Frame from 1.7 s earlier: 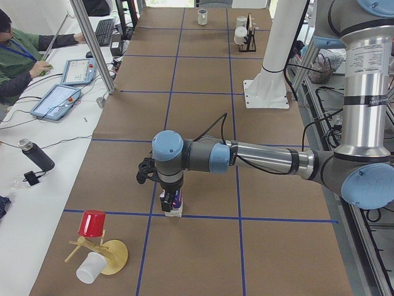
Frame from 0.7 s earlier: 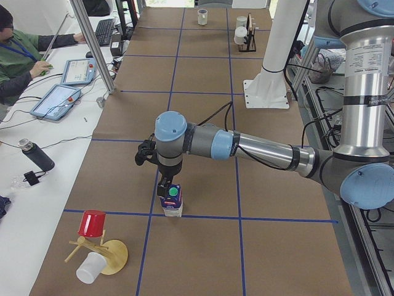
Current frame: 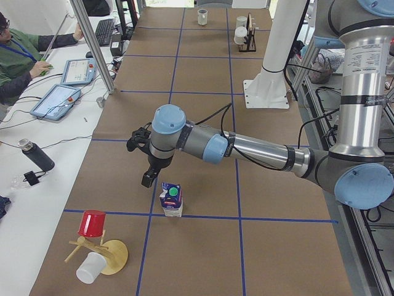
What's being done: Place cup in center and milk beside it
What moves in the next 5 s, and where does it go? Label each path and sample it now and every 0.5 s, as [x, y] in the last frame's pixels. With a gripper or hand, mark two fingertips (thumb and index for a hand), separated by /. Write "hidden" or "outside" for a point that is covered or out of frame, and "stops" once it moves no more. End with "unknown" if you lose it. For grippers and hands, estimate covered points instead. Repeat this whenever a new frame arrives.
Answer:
cream mug: [203, 17] [203, 17] [203, 17] [203, 17] [202, 16] [198, 14] [190, 20] [179, 31] [182, 48] [194, 69] [201, 83]
left gripper: [146, 187]/[150, 181] [146, 187]/[150, 180] [146, 186]/[150, 180] [146, 186]/[150, 180] [146, 187]/[150, 181] [146, 187]/[150, 181] [146, 188]/[150, 182] [146, 189]/[151, 182] [148, 191]/[152, 184] [149, 193]/[153, 186] [150, 195]/[155, 188]
right gripper: outside outside outside [206, 15]/[205, 12] [206, 15]/[205, 12] [201, 13]/[200, 10] [193, 18]/[192, 16] [182, 29]/[181, 26] [184, 46]/[184, 43] [194, 67]/[195, 64] [201, 82]/[202, 78]
hand on the right: [81, 33]/[78, 23] [80, 33]/[77, 23] [80, 32]/[76, 23] [80, 32]/[76, 23] [81, 33]/[78, 25] [82, 38]/[83, 33] [83, 40]/[86, 37] [83, 41]/[86, 38] [80, 42]/[84, 40] [75, 44]/[80, 42] [69, 49]/[73, 48]

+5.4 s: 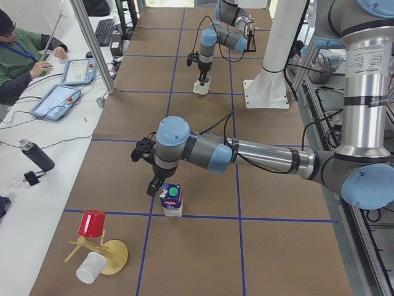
left gripper: [151, 196]/[155, 189] [151, 196]/[155, 189] [151, 197]/[156, 190] [152, 198]/[156, 191] [153, 199]/[157, 192] [155, 203]/[159, 196] [157, 207]/[160, 199] [159, 211]/[162, 203] [160, 210]/[163, 202] [162, 210]/[165, 202] [163, 208]/[166, 200]
right gripper: [201, 85]/[202, 81] [199, 88]/[200, 83] [191, 80]/[192, 75] [180, 65]/[180, 60] [168, 49]/[168, 46] outside outside outside outside outside outside
hand on the right: [60, 57]/[65, 59] [52, 57]/[53, 59] [49, 57]/[48, 60] stops

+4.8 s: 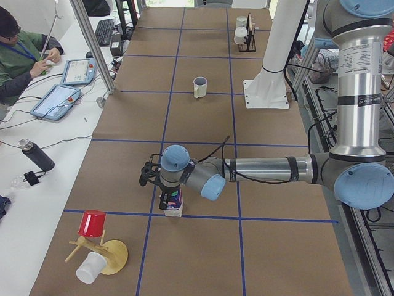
blue and white milk carton: [172, 200] [172, 200] [171, 192] [167, 162] [164, 133] [181, 113] [195, 97] [201, 92] stops
left gripper: [163, 210]/[166, 201] [163, 205]/[166, 198] [163, 191]/[165, 186] [162, 159]/[163, 154] [160, 127]/[162, 122] [178, 105]/[179, 102] [192, 88]/[193, 85] [199, 83]/[199, 80] [196, 84]/[197, 80] [194, 84]/[195, 81] [190, 87]/[191, 84]
hand on the right: [49, 56]/[47, 59] [48, 56]/[47, 60] [48, 56]/[47, 60] [48, 56]/[47, 60] [48, 56]/[47, 60] [48, 56]/[47, 60] [49, 57]/[47, 61] [50, 56]/[49, 60] [58, 53]/[59, 56] [65, 49]/[69, 52] [73, 46]/[78, 48]

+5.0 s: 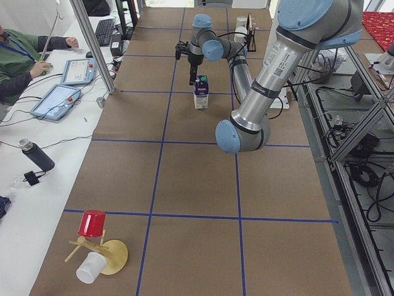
left gripper: [191, 85]/[193, 81] [169, 119]/[171, 114] [163, 151]/[165, 145] [169, 181]/[171, 174] [175, 211]/[177, 203] [178, 228]/[180, 219] [178, 228]/[180, 220] [180, 229]/[181, 221] stops

